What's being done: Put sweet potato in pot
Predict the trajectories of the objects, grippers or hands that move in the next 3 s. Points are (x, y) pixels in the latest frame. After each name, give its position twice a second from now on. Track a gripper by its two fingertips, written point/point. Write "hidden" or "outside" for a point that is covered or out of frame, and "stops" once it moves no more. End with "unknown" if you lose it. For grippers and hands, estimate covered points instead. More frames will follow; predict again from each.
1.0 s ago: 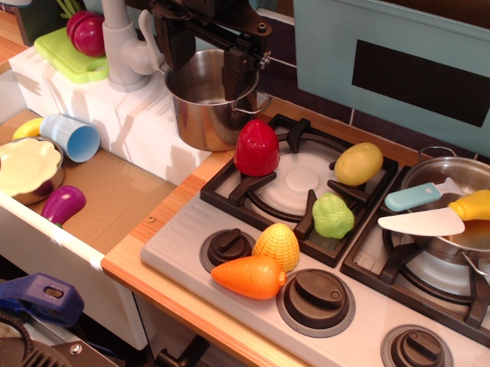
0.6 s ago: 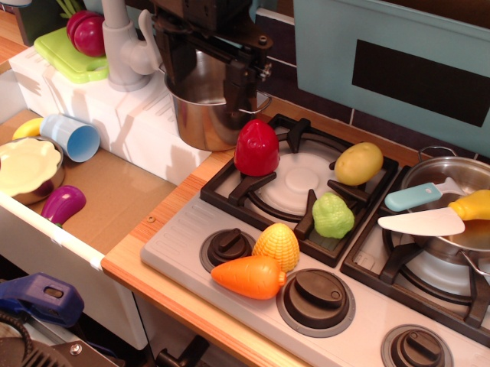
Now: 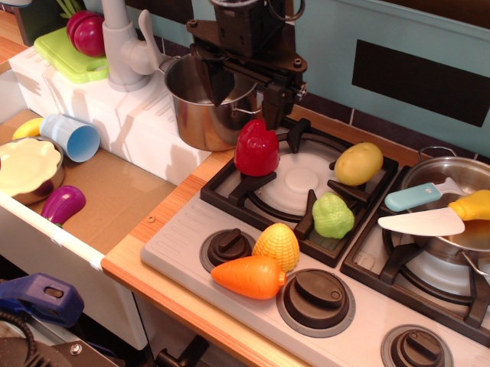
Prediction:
red toy sweet potato: (256, 149) (256, 149) (267, 152) (265, 147) (258, 114) (229, 67) (201, 21)
black robot gripper: (217, 106)/(272, 130) (233, 127)/(287, 150) (247, 151)/(294, 169) (244, 148)/(290, 166) (232, 114)/(282, 136) (209, 68)/(248, 90) (186, 23)/(215, 44)

